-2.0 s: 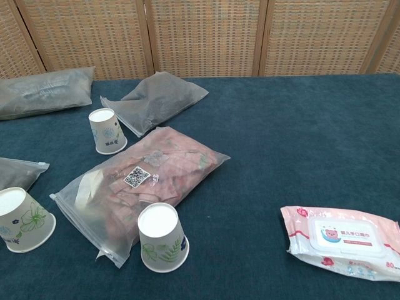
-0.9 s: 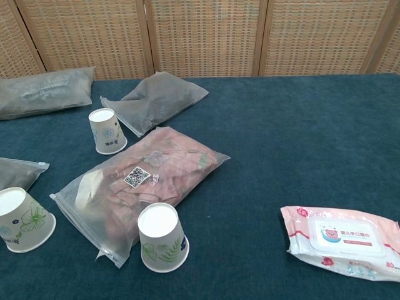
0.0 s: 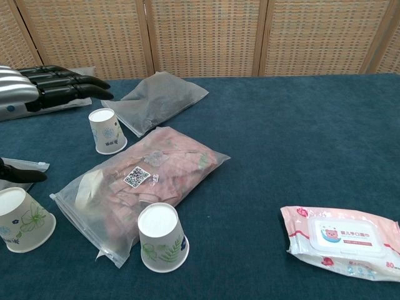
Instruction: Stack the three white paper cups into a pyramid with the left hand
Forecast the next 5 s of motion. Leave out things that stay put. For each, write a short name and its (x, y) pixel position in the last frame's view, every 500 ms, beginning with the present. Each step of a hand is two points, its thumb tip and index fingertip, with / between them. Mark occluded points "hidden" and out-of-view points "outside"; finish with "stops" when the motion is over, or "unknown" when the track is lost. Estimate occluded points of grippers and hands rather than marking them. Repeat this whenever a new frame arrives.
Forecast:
white paper cup with floral print: (162, 238) (162, 238) (162, 238) (162, 238) (158, 239) (163, 211) (118, 128) (25, 90) (29, 112) (52, 123) (65, 125)
left robot hand: (46, 177)/(112, 97) (88, 211)/(166, 141) (112, 223)/(191, 161) (129, 237)/(189, 193) (132, 241)/(174, 209) (141, 214)/(173, 186) (95, 133)/(125, 103) (5, 95)/(26, 69) (15, 116)/(31, 92) (40, 127)/(51, 103) (54, 129)/(63, 104)

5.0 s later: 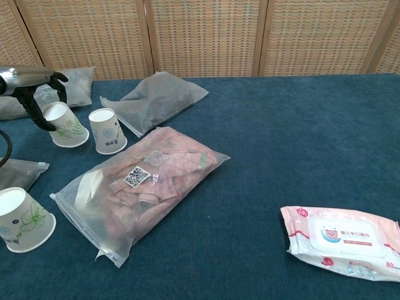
white paper cup with floral print: (65, 125) (78, 130) stops
white paper cup with floral print: (22, 220) (22, 220) (22, 220) (22, 220) (22, 220) (22, 220) (21, 219) (16, 215) (26, 162) (50, 115) (74, 90)
left robot hand: (54, 129)/(63, 104) (68, 132)/(78, 103) (56, 124)/(78, 81) (26, 128)/(57, 74) (0, 193)/(10, 140) (0, 218)/(23, 161) (0, 228)/(36, 179) (0, 230)/(28, 201) (12, 177)/(36, 149) (41, 126)/(59, 103) (69, 97)/(79, 76)

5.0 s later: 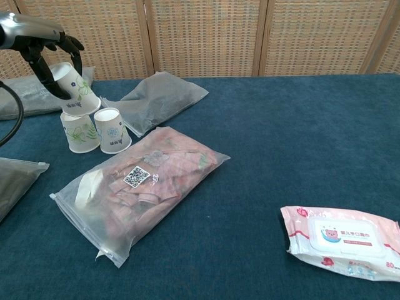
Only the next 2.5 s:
white paper cup with floral print: (74, 90) (78, 87) (80, 95) (84, 96) stops
left robot hand: (69, 97)/(79, 76) (74, 92)/(82, 71) (77, 101)/(84, 80) (78, 103)/(93, 69) (60, 78)/(83, 20) outside

